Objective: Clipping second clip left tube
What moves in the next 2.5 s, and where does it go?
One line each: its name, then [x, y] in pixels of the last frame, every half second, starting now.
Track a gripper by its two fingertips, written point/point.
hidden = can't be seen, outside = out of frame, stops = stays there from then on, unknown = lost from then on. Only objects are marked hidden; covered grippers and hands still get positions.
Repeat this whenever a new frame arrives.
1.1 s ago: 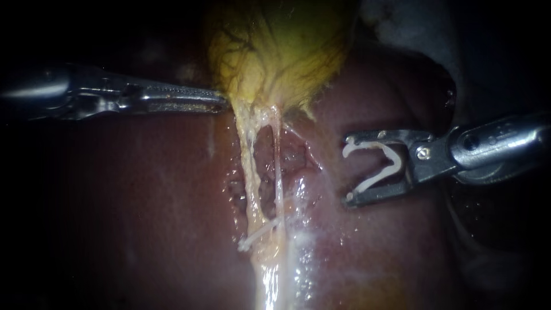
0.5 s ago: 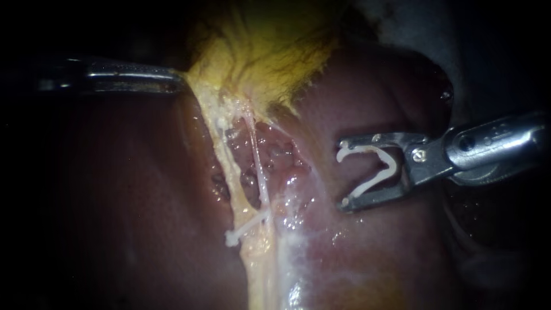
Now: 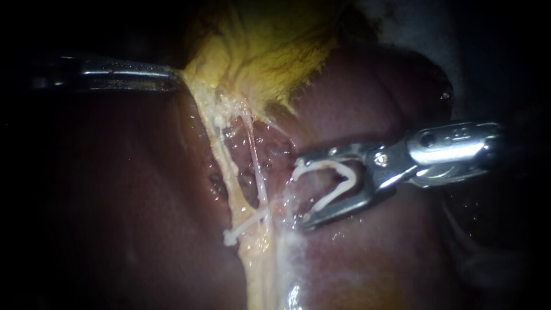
white surgical clip: [326, 183] [278, 191] [273, 197] [252, 207] [242, 217] [240, 224]
right gripper: [297, 161]/[302, 225] [250, 172]/[259, 229] [247, 181]/[253, 227] [225, 195]/[234, 240] [213, 212]/[222, 247] [211, 228]/[216, 246]

